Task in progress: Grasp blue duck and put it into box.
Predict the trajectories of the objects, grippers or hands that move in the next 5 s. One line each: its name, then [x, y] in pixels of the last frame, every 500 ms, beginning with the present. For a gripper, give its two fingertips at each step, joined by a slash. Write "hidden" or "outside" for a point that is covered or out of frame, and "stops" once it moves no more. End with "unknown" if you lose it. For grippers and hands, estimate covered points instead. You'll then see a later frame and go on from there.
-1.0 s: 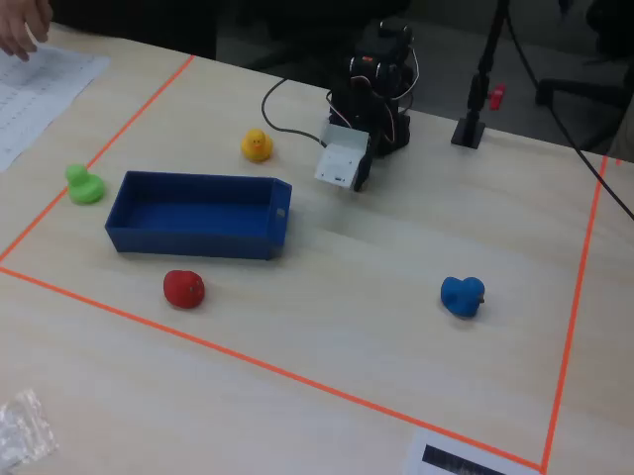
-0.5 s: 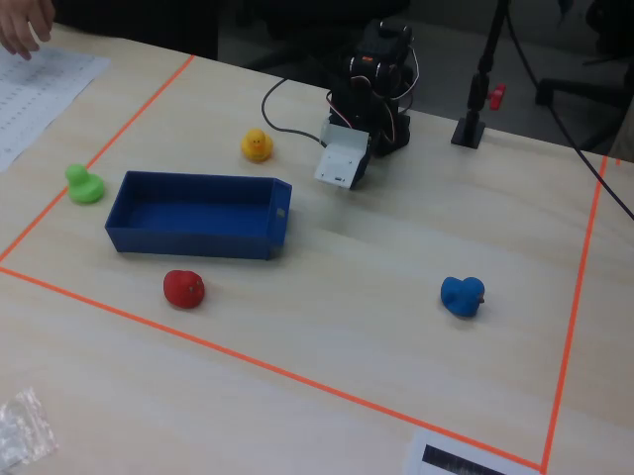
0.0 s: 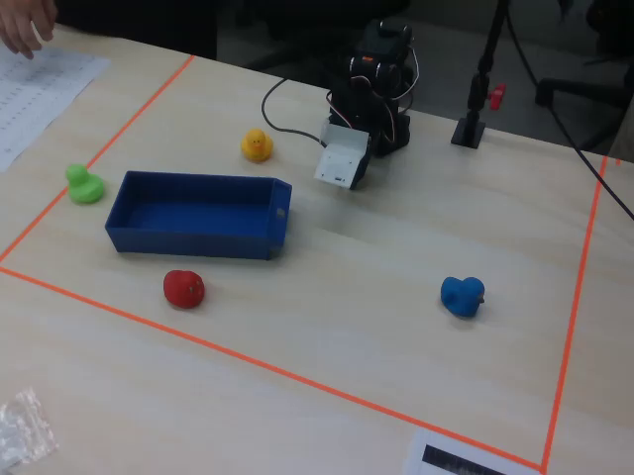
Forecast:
blue duck: [463, 297] [463, 297] [463, 297] [463, 297] [463, 297] [463, 297] [463, 297] [463, 297] hidden [235, 145] [186, 167]
gripper: [342, 188]/[345, 189] [342, 188]/[345, 189] [342, 188]/[345, 189] [344, 188]/[344, 188] [417, 220]/[449, 219] [451, 273]/[489, 272] [442, 293]/[480, 292] [437, 305]/[475, 303] [444, 319]/[480, 317] [376, 256]/[384, 256] [145, 148]/[148, 151]

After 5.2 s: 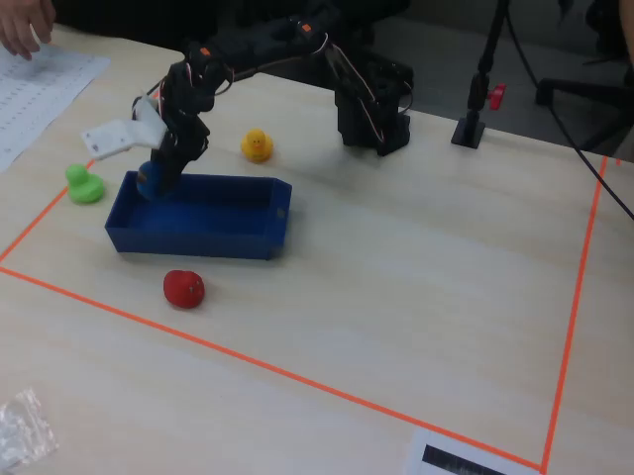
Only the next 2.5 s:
blue duck: [154, 181] [174, 206] [179, 212] stops
gripper: [149, 182]/[151, 185] [167, 211]/[171, 215] [164, 177]/[175, 193] [340, 159]/[340, 159] [344, 193]/[344, 193] [345, 189]/[350, 191]

